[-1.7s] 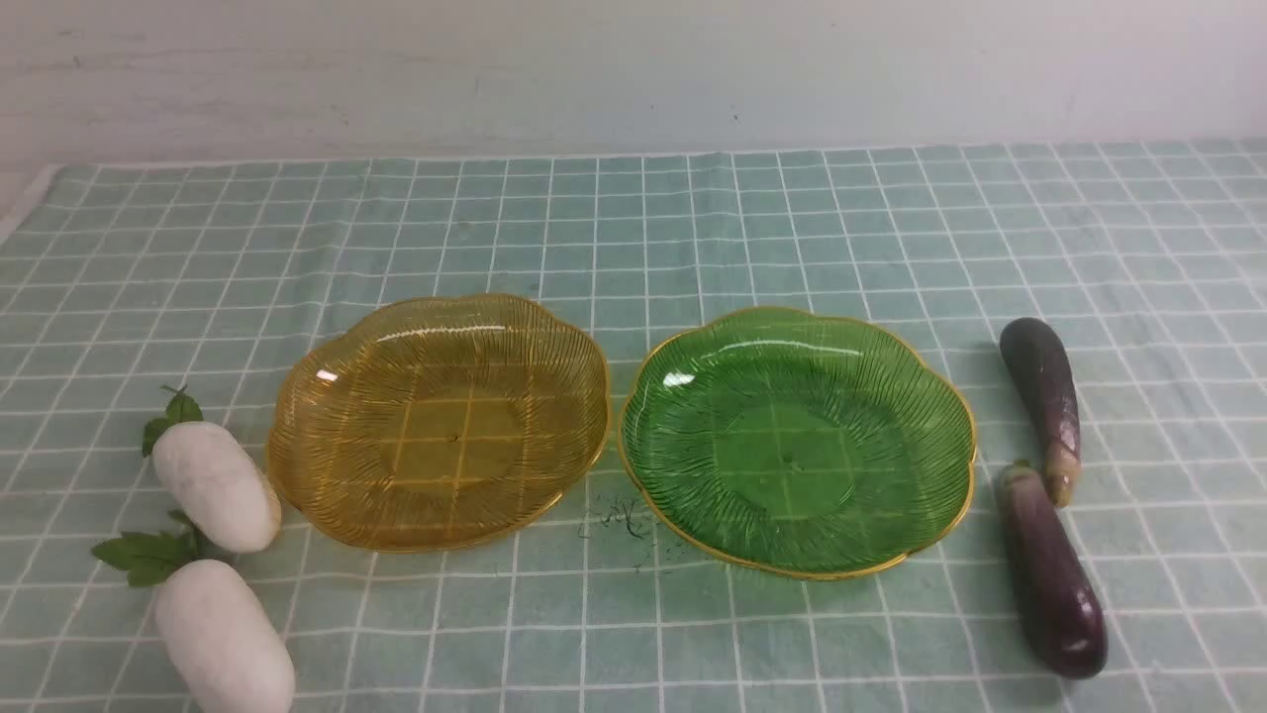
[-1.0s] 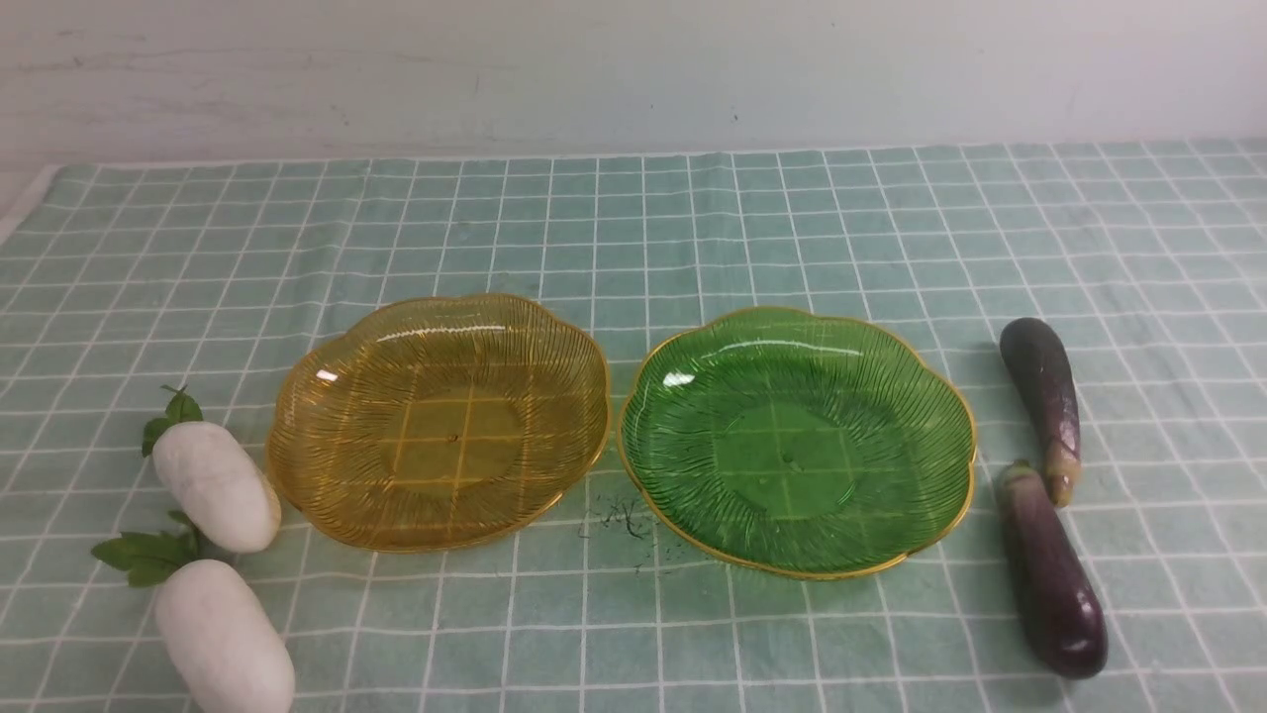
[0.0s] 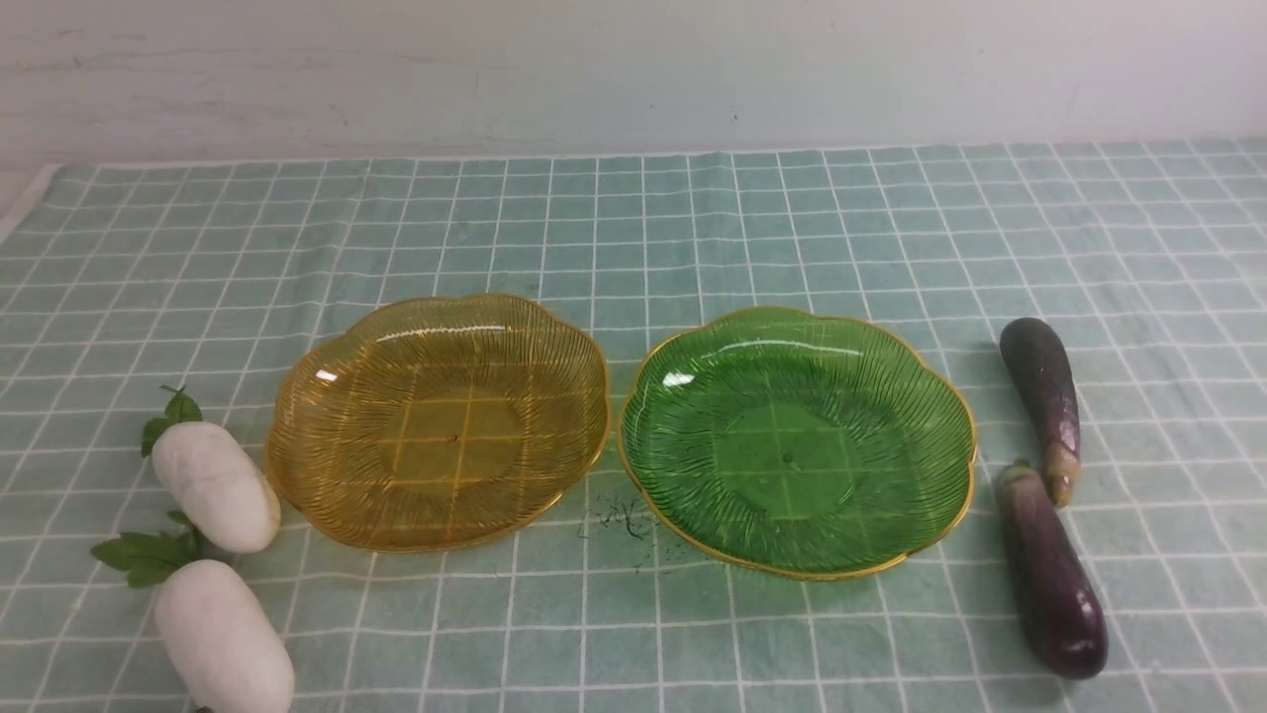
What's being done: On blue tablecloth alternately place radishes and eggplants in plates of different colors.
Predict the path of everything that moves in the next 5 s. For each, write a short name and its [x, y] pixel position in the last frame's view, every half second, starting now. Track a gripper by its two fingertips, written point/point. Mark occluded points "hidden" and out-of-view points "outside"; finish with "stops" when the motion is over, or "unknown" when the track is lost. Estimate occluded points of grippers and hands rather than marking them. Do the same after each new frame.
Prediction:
plump purple eggplant: [1053, 574] [1053, 574] [1053, 574] [1053, 574] [1063, 558] [1049, 483] [891, 411] [800, 417] [729, 428] [715, 430] [715, 430]
slender dark eggplant: [1047, 404] [1047, 404] [1047, 404] [1047, 404] [1047, 404] [1047, 404] [1047, 404] [1047, 404] [1047, 404] [1051, 401] [966, 388]
robot's left gripper: outside [247, 702]/[247, 702] outside outside stops
robot's right gripper: outside outside [1245, 631]/[1246, 631] [1073, 576]/[1108, 574] [1020, 596]/[1096, 580] [1027, 524]/[1082, 516] [825, 425]/[870, 423] [807, 423]/[888, 421] [1001, 338]/[1095, 343] [1026, 442]/[1085, 441] [1002, 379]/[1038, 384]

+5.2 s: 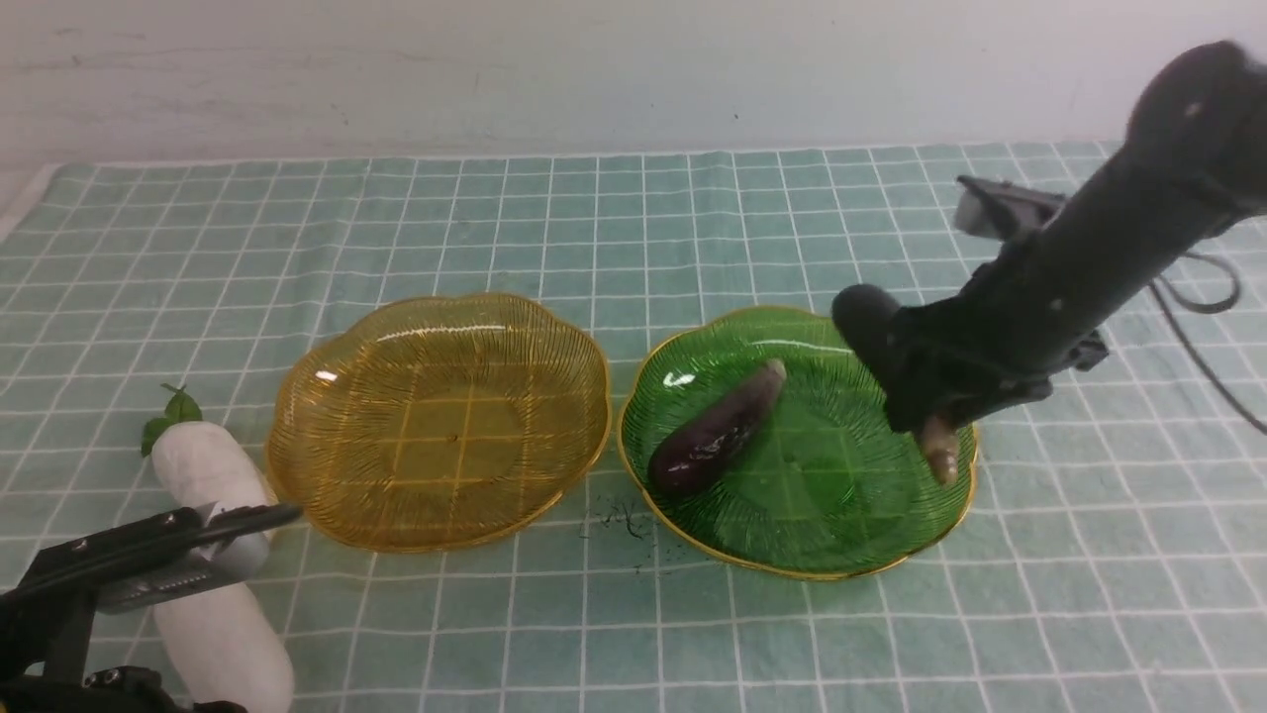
slender dark eggplant: [899, 378] [863, 418] [830, 439] [814, 438] stops
white radish with green leaves: [216, 632] [216, 632] [216, 632] [216, 632] [216, 632] [208, 610] [150, 568] [224, 487] [396, 407] [417, 450] [421, 454]
robot's left gripper: outside outside outside [217, 705]/[279, 693] [157, 624]/[247, 602] [194, 637]/[277, 616] [84, 683]/[181, 666] [230, 425]/[312, 416] [362, 406]/[429, 389] [184, 339]/[269, 324] [114, 452]/[197, 425]
robot's right gripper: [899, 416]/[934, 418] [827, 489]/[909, 485] [891, 418]/[933, 414] [1084, 543]/[1084, 543] [1163, 597]/[1163, 597] [1159, 586]/[1159, 586] [1158, 585]/[1159, 585] [1148, 548]/[1148, 547] [1147, 556]/[1147, 555] [1147, 556]/[1147, 555] [1144, 541]/[1144, 541]

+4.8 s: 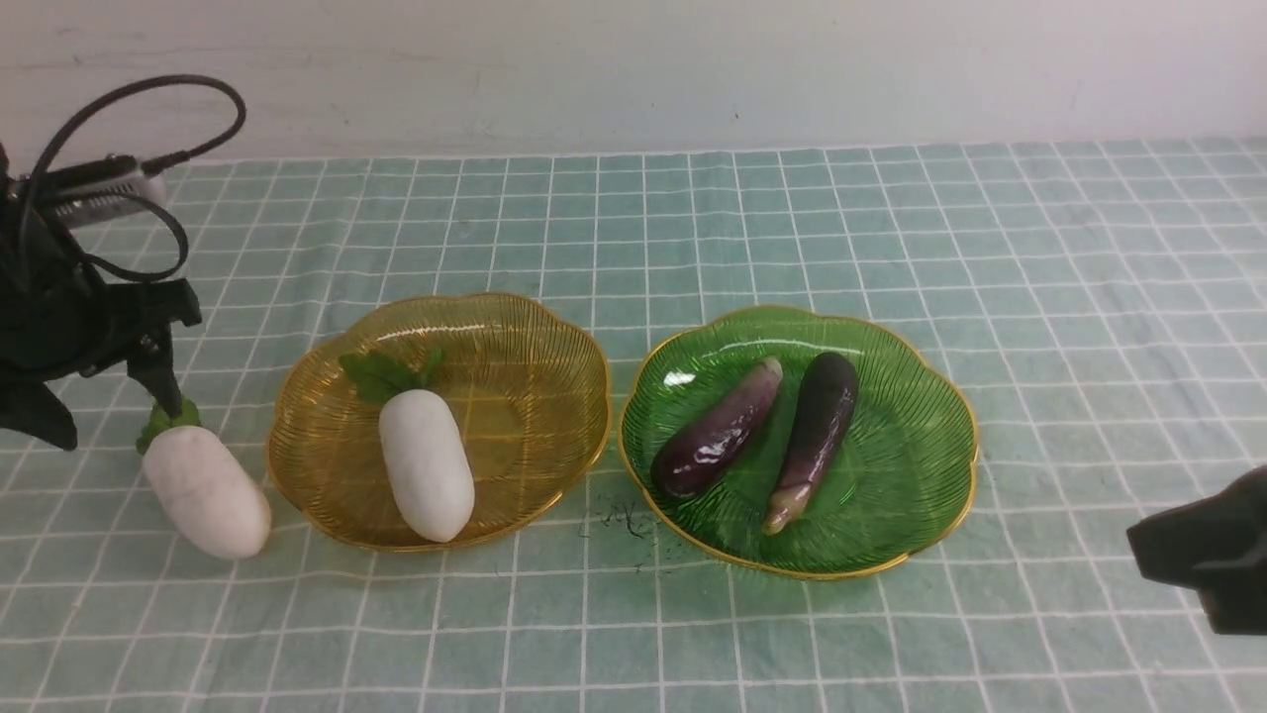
white radish with green leaves: [204, 483] [225, 450] [246, 416] [310, 394] [351, 399] [329, 410] stops
robot's left gripper: [78, 424]/[169, 400] [133, 477]/[214, 450] [120, 453]/[194, 435] [331, 363]/[394, 353] [320, 358]/[407, 351] [333, 303]/[344, 303] [339, 303]/[339, 303] [339, 303]/[339, 303] [326, 238]/[326, 238] [126, 40]/[126, 40] outside
robot's right gripper: [1146, 548]/[1146, 548] [1144, 541]/[1144, 540] [1143, 540]/[1143, 540] [1146, 551]/[1146, 551] outside outside outside outside outside outside outside

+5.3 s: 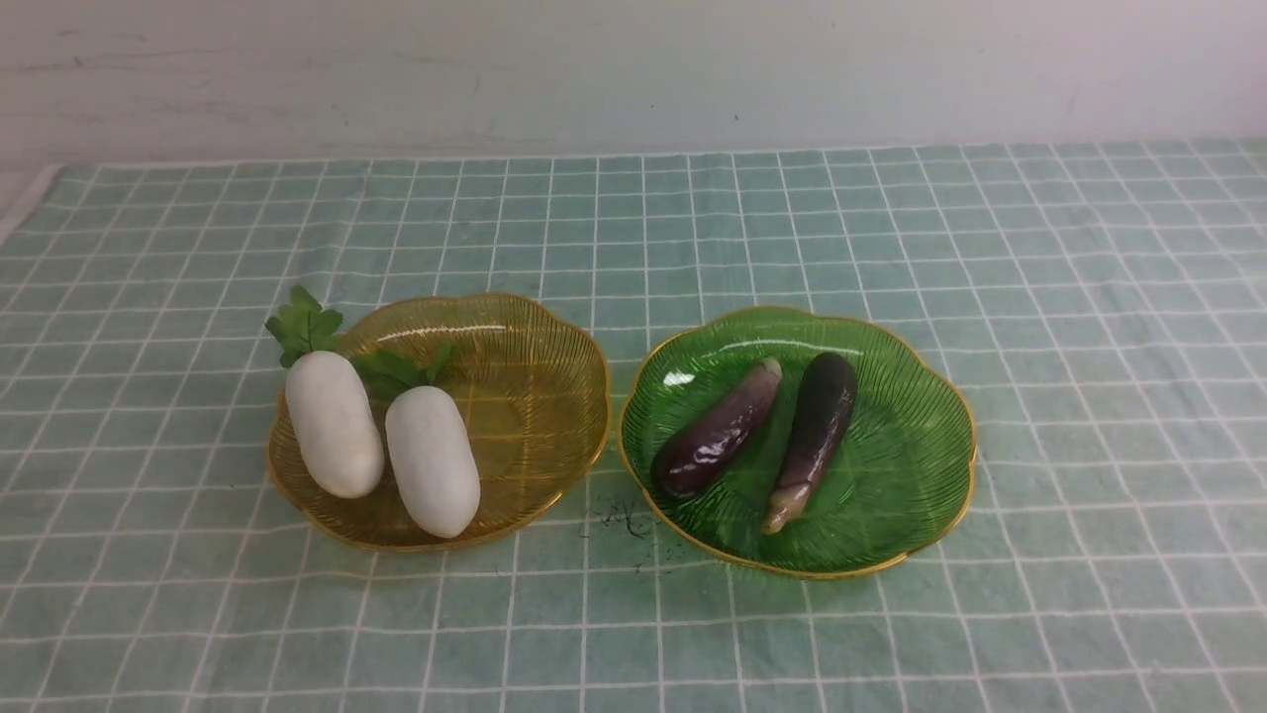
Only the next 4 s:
robot's left gripper: outside [31, 572]/[31, 572] [87, 643]/[87, 643] [87, 698]/[87, 698] outside outside stops

